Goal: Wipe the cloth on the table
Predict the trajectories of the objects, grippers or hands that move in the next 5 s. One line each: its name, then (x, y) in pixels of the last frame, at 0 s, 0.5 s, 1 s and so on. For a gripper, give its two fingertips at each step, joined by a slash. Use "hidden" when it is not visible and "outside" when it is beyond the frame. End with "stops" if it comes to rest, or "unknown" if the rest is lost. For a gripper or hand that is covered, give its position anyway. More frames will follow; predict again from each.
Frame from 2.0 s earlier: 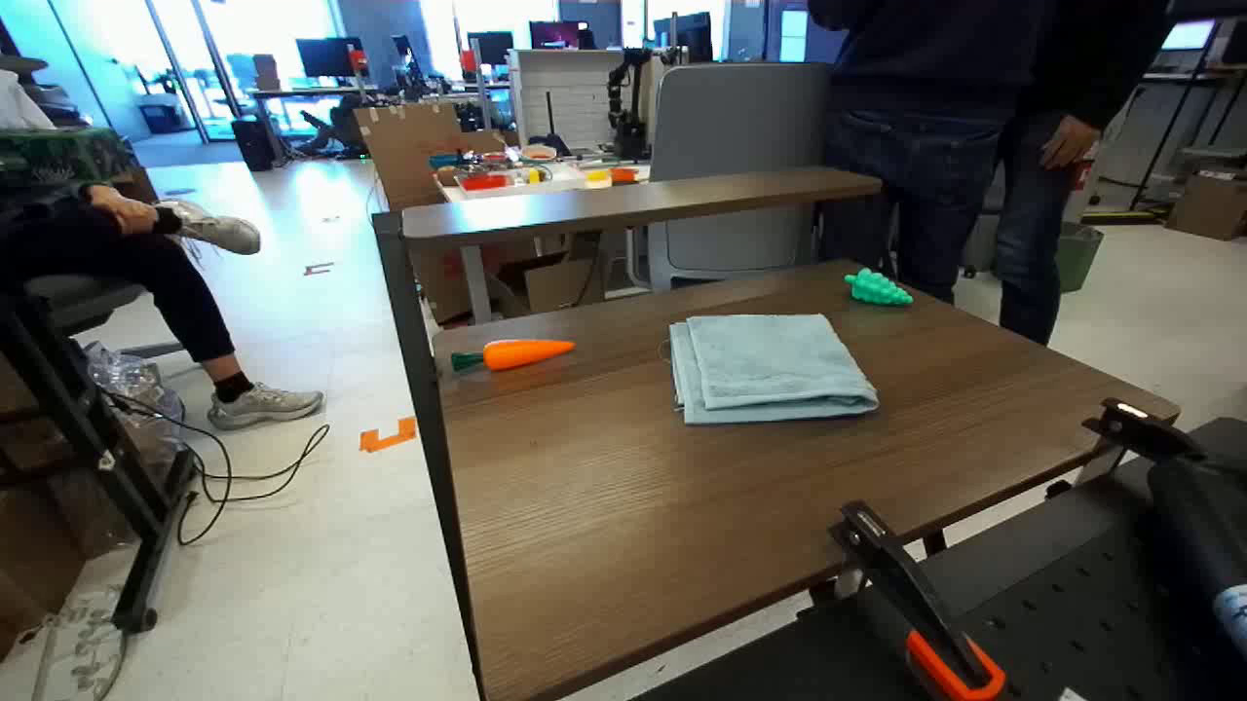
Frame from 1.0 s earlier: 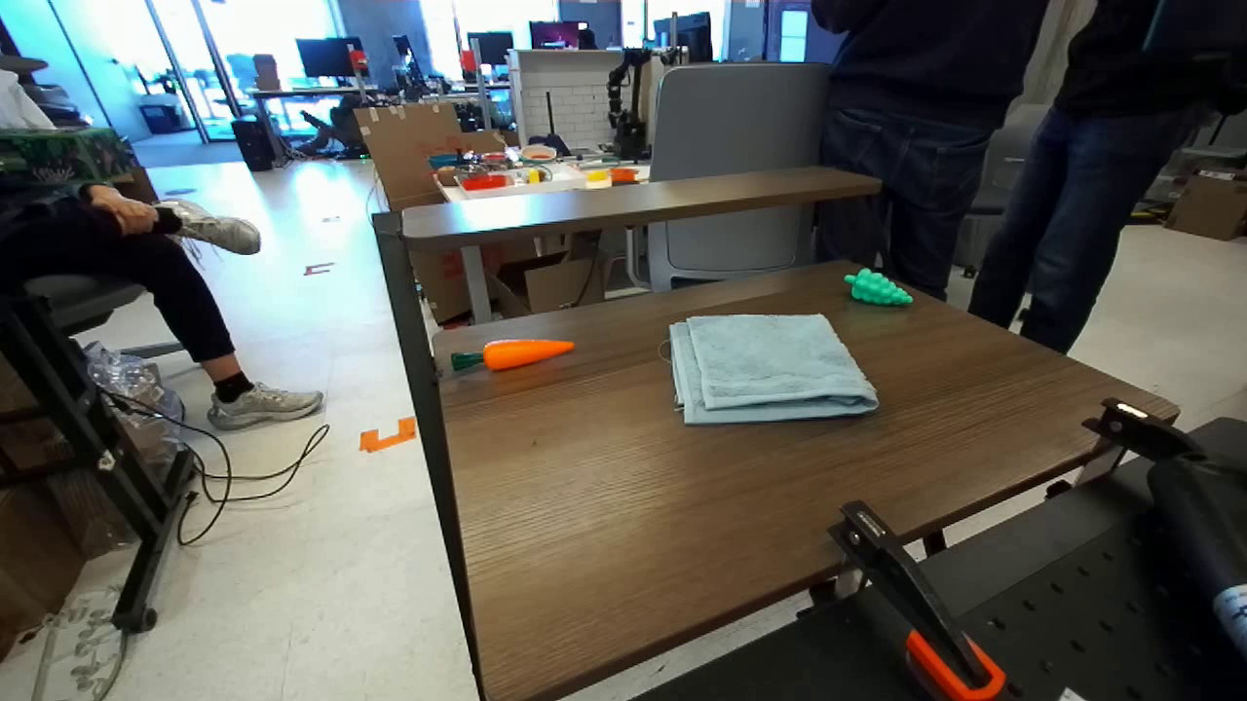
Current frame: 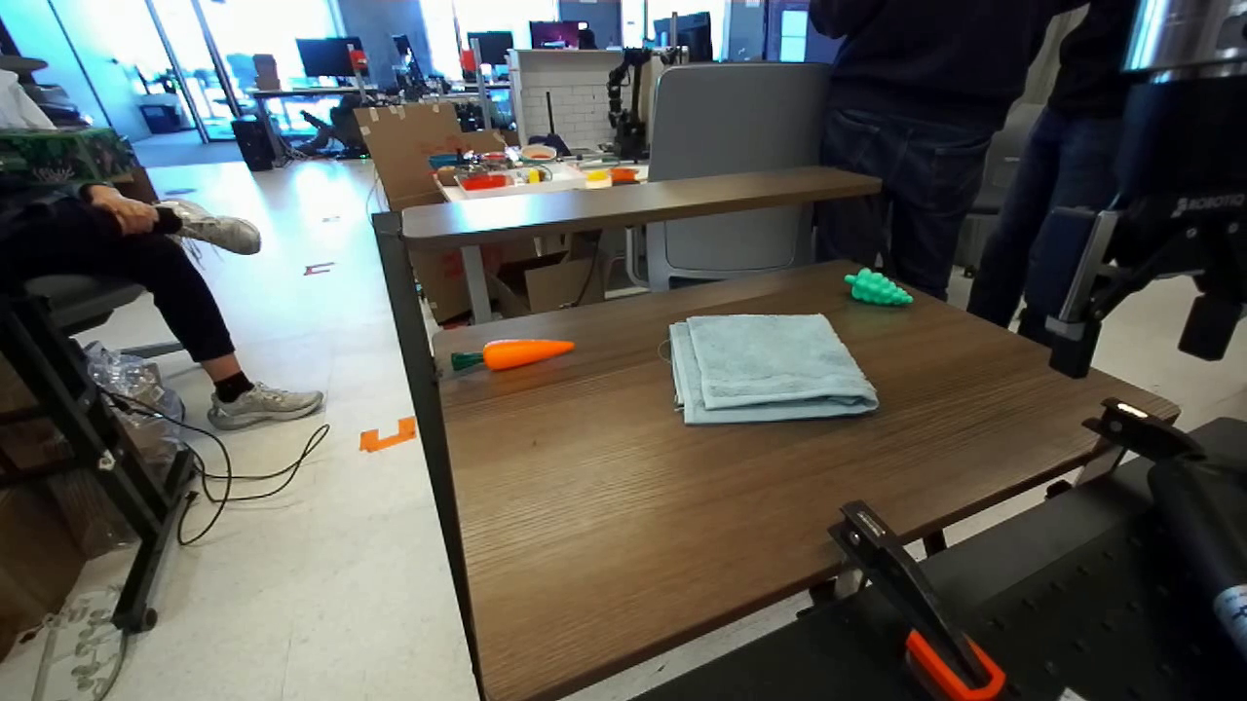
gripper: (1196, 354)/(1075, 372) (1163, 339)/(1041, 351) (1046, 338)/(943, 335) (1038, 344)/(936, 341) (1000, 346)/(907, 342) (911, 316)/(831, 314) (910, 316)/(831, 314) (910, 316)/(831, 314) (908, 313)/(830, 313) (830, 261)/(751, 261) (807, 331)/(728, 335)

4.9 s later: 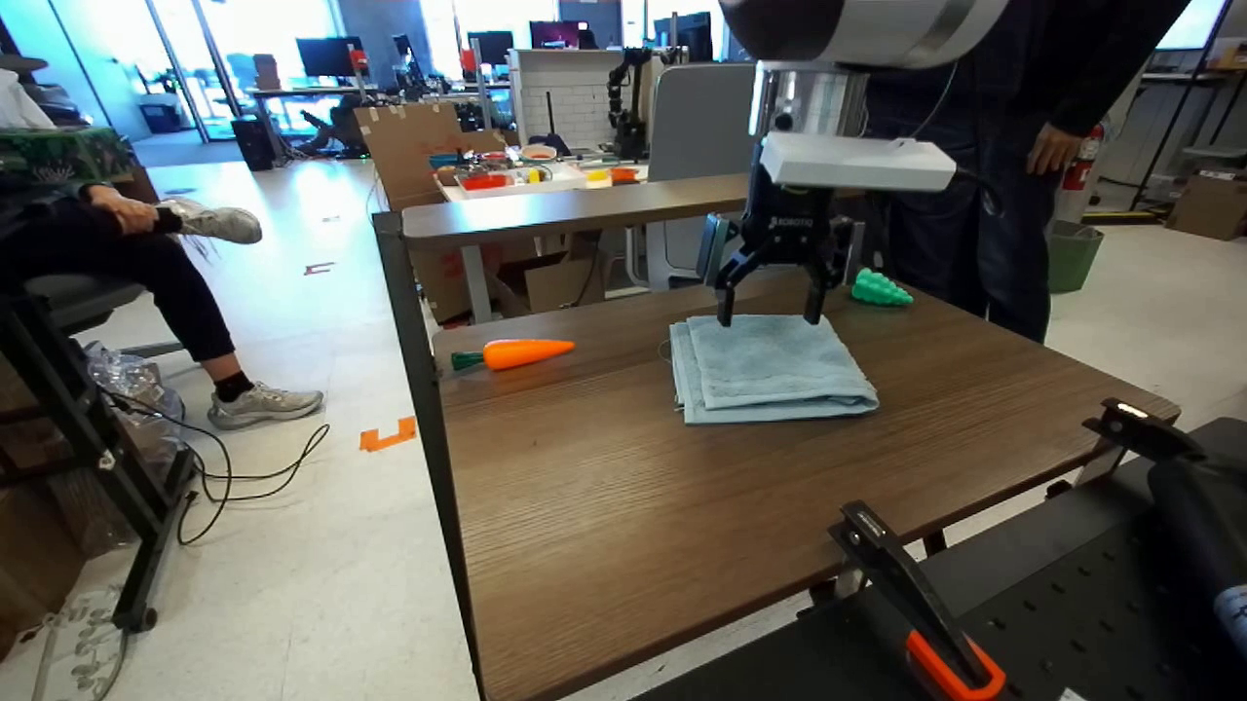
light blue folded cloth: (768, 368) (759, 354) (751, 340) (743, 325) (733, 316) (697, 349) (659, 417) (713, 482) (757, 490) (772, 473) (772, 473)
gripper: (808, 321)/(728, 324) (795, 357)/(720, 360) (800, 347)/(726, 347) (766, 341)/(697, 338) (782, 324)/(717, 320) (719, 354)/(649, 353) (700, 405)/(621, 412) (767, 475)/(691, 506) (812, 440)/(741, 470) (894, 370)/(825, 383) (860, 352)/(791, 365)

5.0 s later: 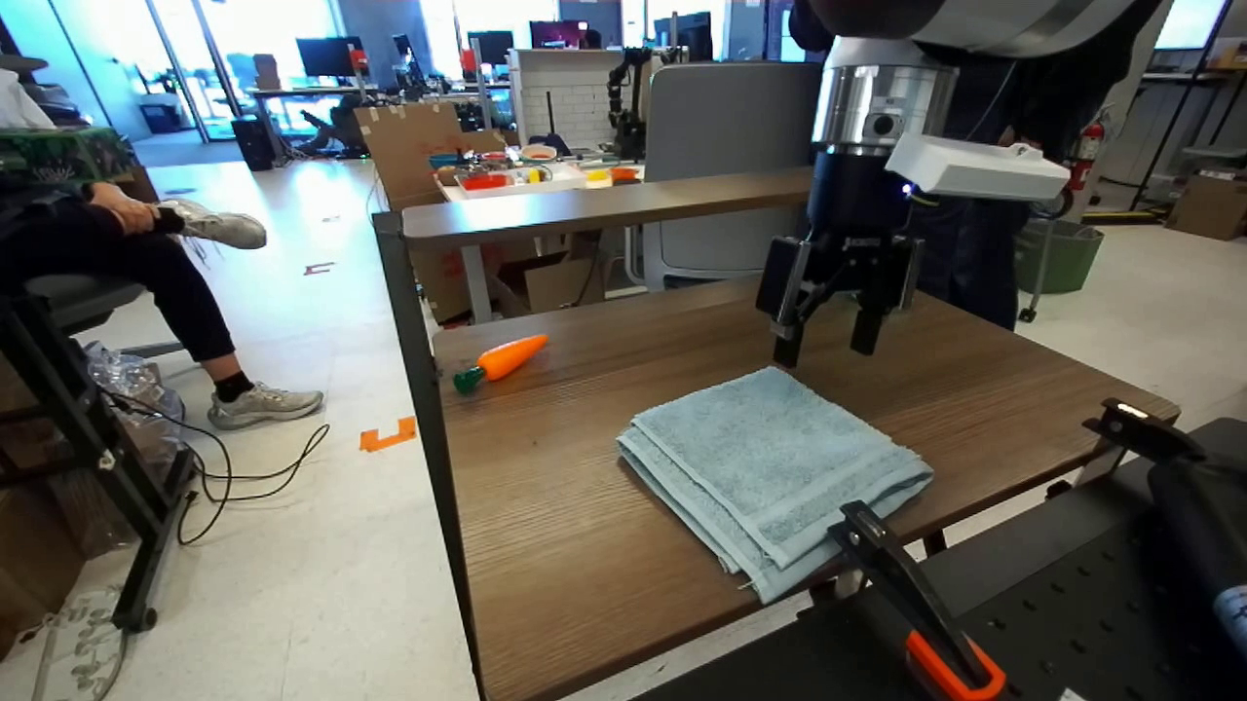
light blue folded cloth: (772, 473) (772, 473) (770, 469) (767, 465) (786, 450) (864, 406) (871, 403) (858, 389) (928, 364) (983, 360) (996, 372)
gripper: (860, 352)/(791, 365) (848, 413)/(777, 437) (837, 452)/(770, 482) (838, 451)/(771, 481) (854, 416)/(784, 438) (942, 390)/(870, 409) (946, 390)/(873, 407) (927, 387)/(852, 402) (959, 376)/(883, 387) (1081, 372)/(999, 391) (1061, 377)/(989, 404)

